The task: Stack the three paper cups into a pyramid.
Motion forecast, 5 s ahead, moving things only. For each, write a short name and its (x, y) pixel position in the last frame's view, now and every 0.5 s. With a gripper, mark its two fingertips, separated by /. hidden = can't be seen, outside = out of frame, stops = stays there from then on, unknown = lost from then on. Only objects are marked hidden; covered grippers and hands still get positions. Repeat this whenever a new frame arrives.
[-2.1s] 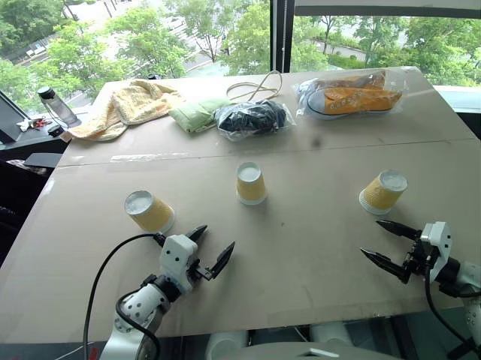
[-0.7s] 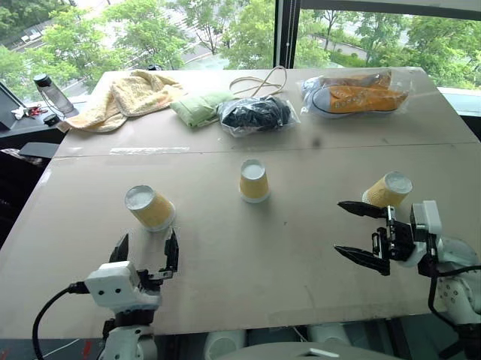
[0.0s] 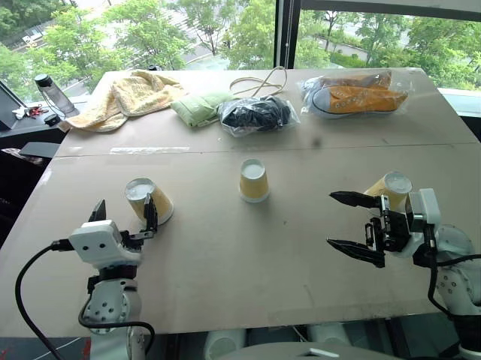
yellow paper cup: (150, 202) (151, 200) (151, 202) (147, 207) (147, 207) (155, 206) (204, 202) (271, 210) (276, 209) (274, 209) (271, 209)
yellow paper cup: (254, 182) (254, 182) (254, 182) (254, 182) (254, 182) (254, 182) (256, 180) (264, 176) stops
left gripper: (104, 199)/(149, 193) (110, 195)/(154, 191) (112, 193)/(156, 189) (113, 189)/(156, 185) (118, 192)/(157, 186) (131, 193)/(163, 185) (186, 186)/(215, 186) (269, 186)/(288, 206) (279, 181)/(295, 209) (262, 182)/(280, 215) (189, 191)/(212, 219)
right gripper: (329, 194)/(326, 239) (329, 193)/(325, 238) (328, 192)/(325, 236) (328, 190)/(324, 233) (327, 185)/(323, 230) (326, 182)/(321, 227) (329, 185)/(323, 229) (336, 190)/(328, 233) (340, 190)/(331, 233) (338, 183)/(328, 224) (309, 158)/(296, 191)

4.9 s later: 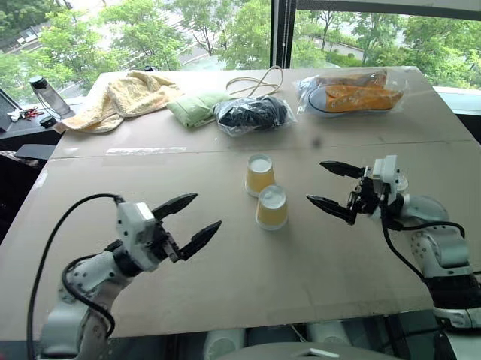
yellow paper cup: (260, 176) (260, 176) (255, 176) (252, 176) (255, 173) (276, 172) (314, 209) (308, 213) (304, 216) stops
left gripper: (198, 193)/(222, 220) (155, 181)/(178, 211) (160, 179)/(180, 210) (161, 179)/(181, 211) (163, 179)/(182, 210) (182, 179)/(196, 212) (216, 186)/(222, 224) (221, 186)/(225, 224) (225, 184)/(228, 223) (244, 175)/(247, 213) (251, 165)/(256, 202)
right gripper: (319, 163)/(306, 196) (268, 141)/(259, 172) (251, 146)/(246, 177) (246, 150)/(241, 177) (249, 149)/(245, 171) (273, 146)/(269, 171) (312, 183)/(308, 209) (307, 183)/(301, 216) (304, 182)/(296, 218) (389, 160)/(363, 185) (414, 168)/(383, 184)

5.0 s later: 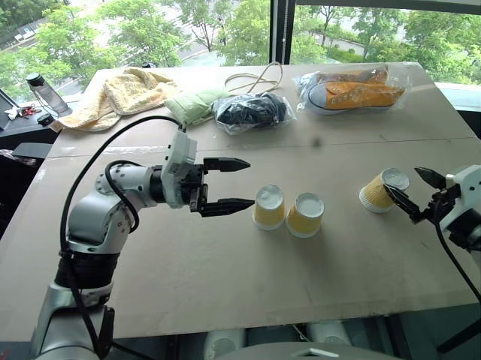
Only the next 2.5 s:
yellow paper cup: (384, 191) (384, 191) (357, 183) (331, 176) (306, 184) (299, 188)
left gripper: (251, 165)/(256, 202) (250, 160)/(256, 198) (246, 166)/(251, 204) (241, 171)/(246, 211) (242, 176)/(247, 217) (241, 179)/(249, 220)
right gripper: (414, 168)/(383, 184) (407, 166)/(377, 179) (374, 157)/(351, 177) (342, 147)/(326, 174) (312, 153)/(299, 184) (304, 159)/(290, 188)

